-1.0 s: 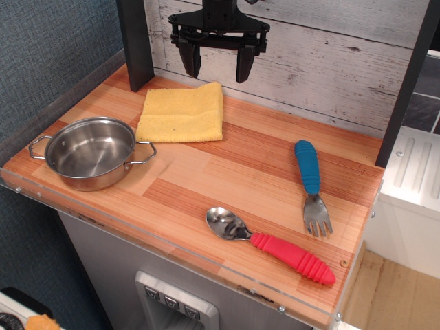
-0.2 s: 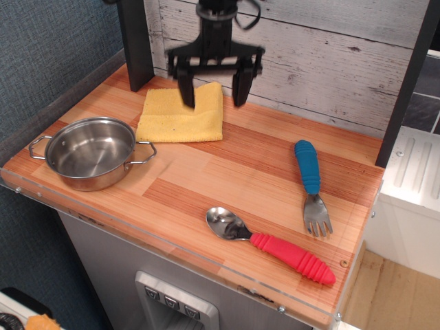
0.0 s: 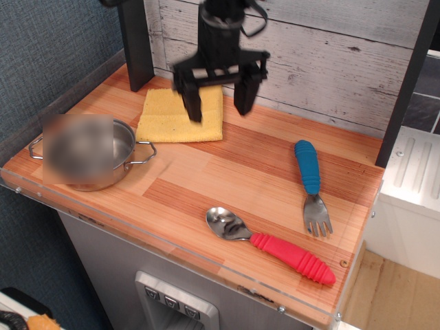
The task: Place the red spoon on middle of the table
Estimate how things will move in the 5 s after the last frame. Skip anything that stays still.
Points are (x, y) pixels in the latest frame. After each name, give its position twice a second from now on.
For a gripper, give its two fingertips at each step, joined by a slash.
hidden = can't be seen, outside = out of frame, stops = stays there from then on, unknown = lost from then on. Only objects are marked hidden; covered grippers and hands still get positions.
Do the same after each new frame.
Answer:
red-handled spoon: (271, 245) (271, 245) (271, 245) (271, 245) (271, 245) (276, 241) (278, 239) (243, 238) (232, 199) (220, 182) (208, 165)
black robot gripper: (197, 122)/(243, 115) (227, 182)/(264, 158) (247, 241)/(276, 205) (266, 259)/(288, 221) (266, 267)/(287, 231) (272, 260)/(284, 241) (274, 258)/(281, 242) (235, 251)/(245, 236) (221, 211)/(240, 195) (210, 189)/(231, 184) (199, 167)/(221, 174)

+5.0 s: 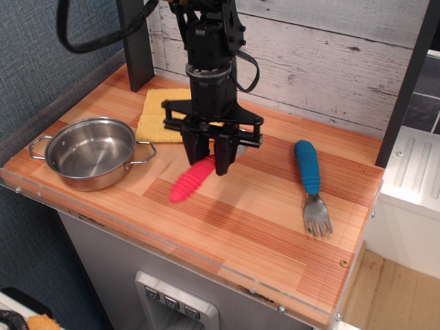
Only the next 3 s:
red-handled spoon: (208, 165) (197, 157) (192, 166) (188, 174) (184, 176) stops
black robot gripper: (199, 167)/(221, 174) (189, 158)/(207, 168) (184, 167)/(201, 177) (178, 173)/(197, 185) (167, 173)/(197, 191) (164, 154)/(202, 173) (172, 129)/(219, 140)

